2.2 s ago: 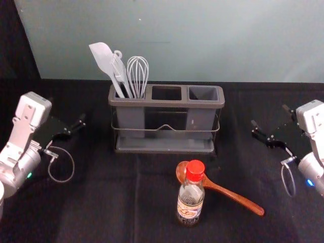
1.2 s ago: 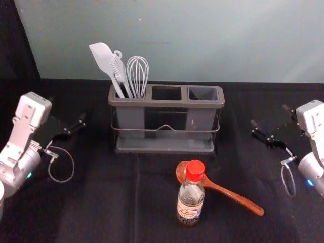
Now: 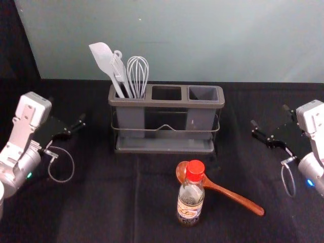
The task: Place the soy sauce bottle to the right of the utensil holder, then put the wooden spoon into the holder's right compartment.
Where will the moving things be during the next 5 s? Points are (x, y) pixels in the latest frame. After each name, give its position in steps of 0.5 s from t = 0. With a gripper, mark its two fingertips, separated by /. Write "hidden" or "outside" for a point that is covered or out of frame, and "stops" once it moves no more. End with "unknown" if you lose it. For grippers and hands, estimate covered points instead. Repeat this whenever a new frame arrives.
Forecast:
soy sauce bottle with red cap: (191, 194) (191, 194) (191, 194) (191, 194) (191, 194) (191, 194) (191, 194) (191, 194) (191, 194) (191, 194) (205, 184)
robot's right gripper: (253, 124)/(282, 109) (259, 120)/(290, 104) (263, 135)/(292, 116) (265, 148)/(291, 127) (247, 181)/(265, 150) (224, 207)/(233, 168) (201, 202)/(210, 163) (185, 192)/(196, 157) (181, 189)/(192, 154) (182, 183)/(190, 159) (185, 178)/(189, 164)

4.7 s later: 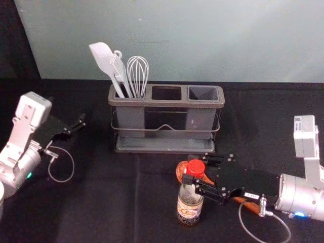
soy sauce bottle with red cap: (191, 194) (215, 178) (238, 161) (254, 146) (258, 132) (253, 120) (245, 120) (241, 121) stops
robot's right gripper: (183, 180)/(189, 162) (187, 176)/(191, 162) (215, 152)/(221, 139) (263, 127)/(270, 117) (263, 113)/(270, 105) (252, 98)/(260, 91) (244, 99)/(251, 92) (239, 99)/(247, 93) (238, 100)/(249, 91) (234, 104)/(254, 88) (235, 104)/(255, 88)

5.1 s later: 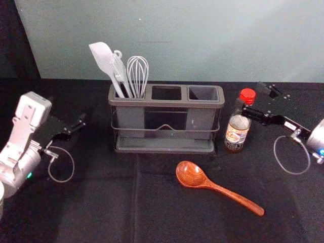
robot's right gripper: (237, 103)/(257, 87) (257, 99)/(278, 82) (261, 126)/(279, 101) (232, 174)/(246, 144) (203, 182)/(217, 157) (194, 184)/(208, 160) (190, 188)/(204, 163) (187, 190)/(200, 165) (185, 190)/(198, 165) stops

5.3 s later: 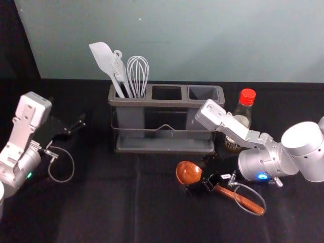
wooden spoon: (214, 186) (214, 186) (214, 171) (215, 139) (216, 100) (216, 69) (208, 49) (197, 38) (187, 42) (189, 54) (193, 67)
robot's right gripper: (183, 190)/(195, 167) (184, 189)/(194, 168) (185, 173)/(196, 153) (184, 137)/(197, 115) (188, 94)/(202, 73) (194, 51)/(211, 31) (187, 38)/(205, 17) (177, 22)/(194, 6) (164, 26)/(182, 9) (168, 40)/(184, 24) (173, 52)/(188, 37)

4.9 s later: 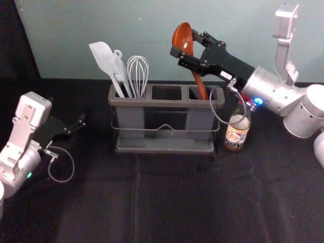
wooden spoon: (192, 66) (193, 73) (195, 80) (195, 85) (196, 90) (196, 93) stops
robot's right gripper: (172, 51)/(188, 35) (175, 58)/(190, 44) (176, 64)/(191, 50) (177, 69)/(192, 55) (176, 70)/(192, 54) (176, 70)/(193, 53) (180, 66)/(198, 48) (197, 53)/(219, 37) (233, 63)/(257, 50) (254, 105)/(278, 96) (250, 132)/(274, 123)

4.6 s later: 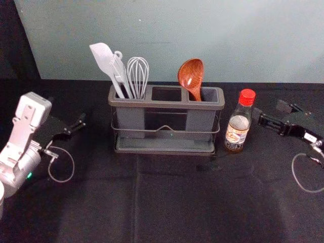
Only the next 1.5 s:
robot's right gripper: (254, 113)/(277, 104) (248, 134)/(272, 124) (243, 137)/(267, 126) (243, 136)/(267, 126)

